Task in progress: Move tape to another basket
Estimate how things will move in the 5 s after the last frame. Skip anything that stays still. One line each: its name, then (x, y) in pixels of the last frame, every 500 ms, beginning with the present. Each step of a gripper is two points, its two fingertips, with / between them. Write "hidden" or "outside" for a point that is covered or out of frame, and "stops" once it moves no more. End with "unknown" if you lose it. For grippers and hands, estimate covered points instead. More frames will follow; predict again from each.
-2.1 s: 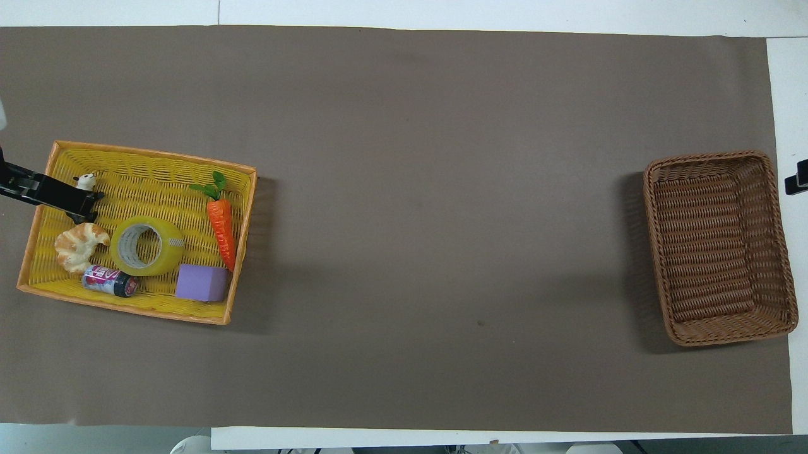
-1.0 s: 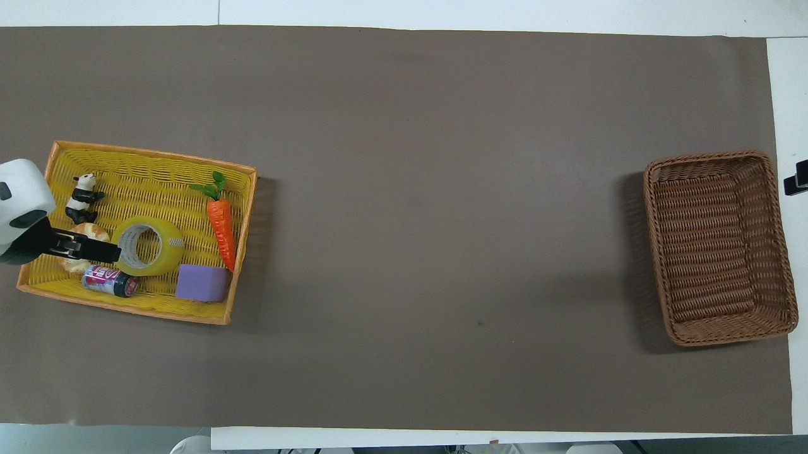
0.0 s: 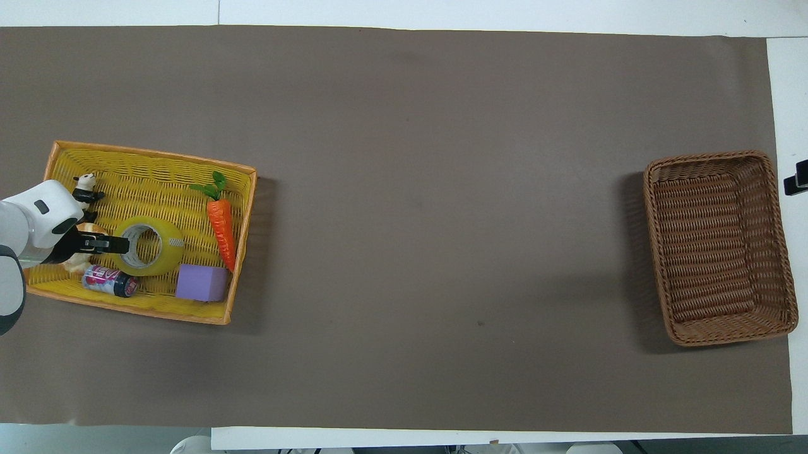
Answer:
yellow tape roll: (148, 246) (148, 246) (148, 246) (148, 246) (148, 246) (148, 246) (147, 246) (141, 237) (180, 202) (314, 214) (342, 224)
robot's left gripper: (123, 245)/(88, 242) (129, 244)/(95, 242) (135, 241)/(104, 239) (134, 241)/(105, 239) (134, 242)/(107, 240) (139, 248)/(113, 246) (135, 249)/(122, 248) (120, 238)/(109, 237) (166, 203)/(155, 205) (304, 226)/(292, 229) (322, 231)/(310, 234)

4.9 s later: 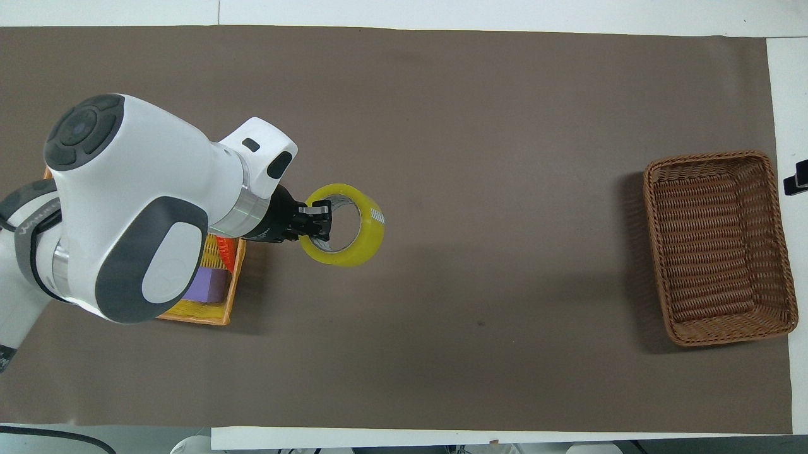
robot's right gripper: outside/(790, 187) outside (771, 175)/(723, 180) (588, 160)/(564, 146) (439, 179)/(411, 157) (410, 193)/(383, 168) (393, 206)/(364, 184) (382, 215)/(352, 195) (380, 218)/(351, 200) (382, 222)/(352, 204) (376, 227)/(346, 212)

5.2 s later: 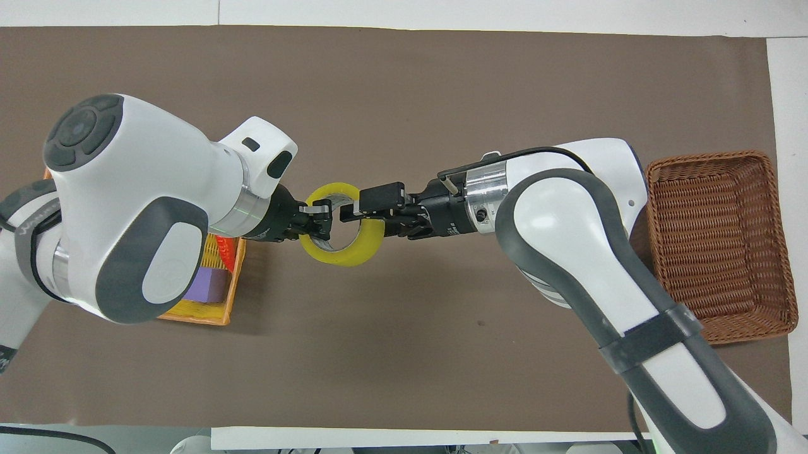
yellow tape roll: (342, 224) (342, 224) (343, 225) (344, 225) (347, 224) (470, 201) (631, 213) (719, 264) (722, 267) (717, 258) (715, 258)
robot's left gripper: (324, 232)/(312, 234) (324, 232)/(312, 234) (324, 232)/(312, 234) (328, 232)/(310, 235) (308, 212)/(252, 226) (108, 182)/(50, 203) (2, 190)/outside outside (2, 204)/outside (1, 205)/outside (14, 205)/outside
robot's right gripper: (376, 230)/(347, 214) (377, 232)/(349, 218) (373, 230)/(351, 219) (371, 231)/(352, 222) (375, 230)/(357, 221) (487, 205)/(475, 195) (644, 215)/(640, 207) (745, 268)/(739, 270) (733, 261)/(728, 266) (734, 254)/(728, 259) (727, 254)/(721, 260)

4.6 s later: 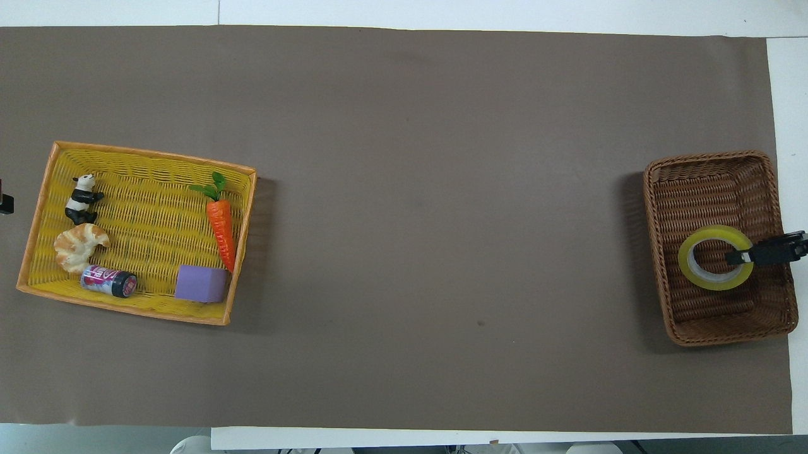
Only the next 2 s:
robot's left gripper: (3, 205)/outside (18, 204)/outside (12, 201)/outside (28, 200)/outside (25, 200)/outside
robot's right gripper: (732, 253)/(726, 258) (730, 252)/(722, 259) (775, 219)/(751, 237) (773, 193)/(727, 205) outside/(754, 205)

